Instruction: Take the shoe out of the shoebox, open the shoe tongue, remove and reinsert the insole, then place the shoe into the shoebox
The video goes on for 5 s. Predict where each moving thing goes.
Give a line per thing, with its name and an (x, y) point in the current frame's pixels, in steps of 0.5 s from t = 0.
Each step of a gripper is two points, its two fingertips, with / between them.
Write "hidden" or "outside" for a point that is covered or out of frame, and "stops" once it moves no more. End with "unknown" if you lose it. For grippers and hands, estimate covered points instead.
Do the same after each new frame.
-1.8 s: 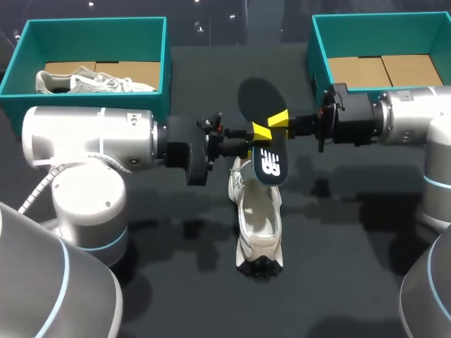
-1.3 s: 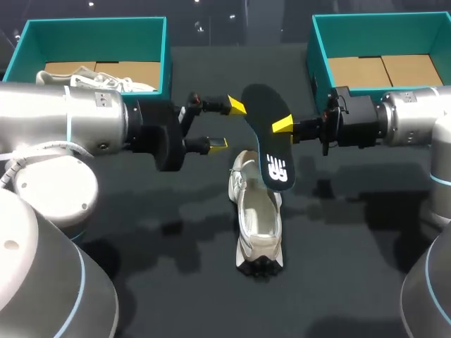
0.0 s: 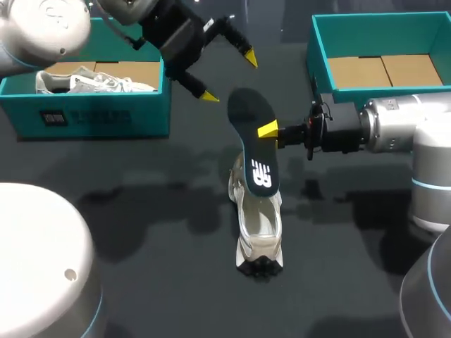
black insole with white logo: (255, 140) (255, 140) (255, 140) (255, 140) (255, 140) (255, 140) (255, 140) (255, 140) (255, 140) (254, 139) (247, 144)
robot's left gripper: (253, 67)/(219, 98) (273, 62)/(233, 85) (286, 71)/(242, 80) (283, 79)/(240, 77) (279, 77)/(234, 78) (252, 85)/(207, 95) (242, 84)/(201, 106) (219, 90)/(186, 114) (211, 99)/(193, 128) (204, 102)/(204, 133) (220, 103)/(218, 133)
robot's right gripper: (257, 135)/(257, 137) (257, 136)/(257, 137) (257, 135)/(257, 137) (257, 135)/(257, 137) (257, 135)/(257, 137) (257, 135)/(258, 137) (257, 135)/(257, 137) (257, 135)/(258, 137) (257, 135)/(258, 137) (256, 134)/(256, 136) (249, 139)/(249, 141)

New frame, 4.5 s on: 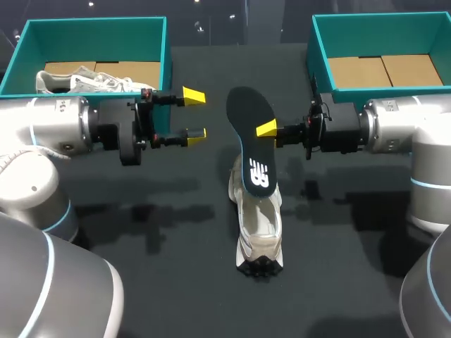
black insole with white logo: (254, 139) (247, 144) (246, 146) (242, 146) (242, 146) (233, 154) (226, 159) (218, 157) (217, 152) (228, 158) (241, 170)
robot's left gripper: (204, 102)/(204, 133) (220, 103)/(218, 133) (238, 114)/(235, 134) (244, 121)/(242, 132) (247, 128)/(246, 129) (241, 133)/(241, 134) (229, 142)/(228, 143) (227, 142)/(227, 144) (229, 144)/(229, 146) (234, 152)/(234, 155) (248, 173)/(248, 176)
robot's right gripper: (256, 134)/(256, 136) (249, 139)/(249, 141) (248, 140)/(248, 142) (244, 139)/(244, 141) (243, 140)/(243, 141) (261, 133)/(261, 146) (275, 129)/(274, 150) (301, 149)/(303, 155) (312, 165)/(314, 162) (322, 179)/(326, 173) (318, 213)/(319, 193)

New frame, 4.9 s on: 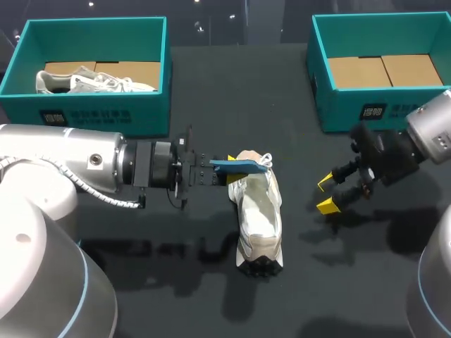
black insole with white logo: (240, 168) (245, 177) (249, 185) (253, 191) (257, 193) (259, 195) (262, 197) (264, 198) (262, 200) (259, 201) (258, 203)
robot's left gripper: (247, 172)/(247, 175) (250, 181)/(250, 183) (256, 193)/(256, 196) (260, 202)/(260, 205) (263, 203)/(263, 205) (267, 204)/(266, 206) (269, 210)/(268, 212) (275, 210)/(275, 212) (274, 213)/(274, 215) (266, 213)/(265, 215) (264, 213)/(264, 215)
robot's right gripper: (320, 211)/(320, 191) (315, 220)/(315, 197) (299, 238)/(301, 207) (297, 247)/(298, 213) (291, 246)/(292, 212) (287, 244)/(287, 211) stops

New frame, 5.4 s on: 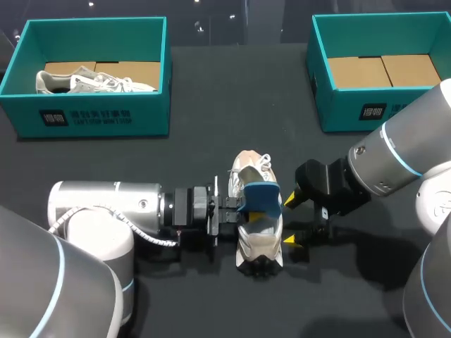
robot's left gripper: (265, 211)/(265, 214) (268, 203)/(269, 218) (268, 213)/(268, 216) (267, 211)/(267, 213) (272, 203)/(272, 218) (268, 212)/(268, 215) (272, 206)/(272, 211) (266, 210)/(266, 219) (265, 208)/(265, 210) (269, 202)/(268, 217) (265, 213)/(265, 215)

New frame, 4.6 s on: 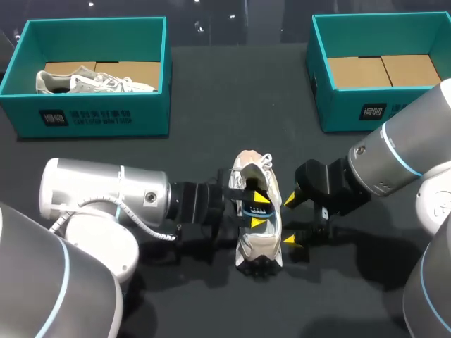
robot's left gripper: (267, 206)/(266, 219) (268, 213)/(267, 215) (272, 209)/(270, 223) (262, 209)/(257, 227) (241, 206)/(233, 225) (212, 203)/(201, 218) (190, 199)/(190, 199) (208, 191)/(208, 191) (227, 187)/(227, 187) (245, 201)/(245, 201) (246, 221)/(246, 221)
robot's right gripper: (287, 245)/(287, 211) (287, 245)/(287, 211) (287, 245)/(287, 211) (301, 236)/(302, 204) (332, 223)/(331, 191) (336, 223)/(335, 190) (361, 210)/(359, 179) (381, 211)/(378, 178) stops

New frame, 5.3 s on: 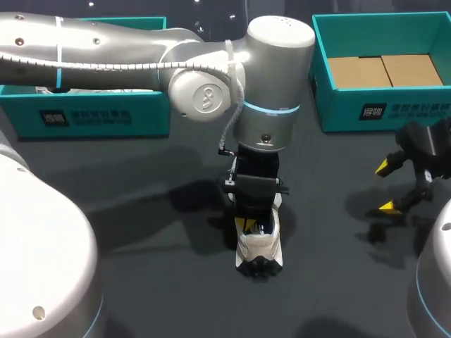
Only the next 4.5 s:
robot's left gripper: (243, 227)/(243, 227) (249, 239)/(249, 239) (258, 235)/(258, 235) (257, 241)/(257, 241) (259, 219)/(259, 219) (259, 211)/(251, 213) (268, 210)/(248, 212) (275, 201)/(238, 206) (272, 189)/(241, 193) (260, 160)/(240, 162)

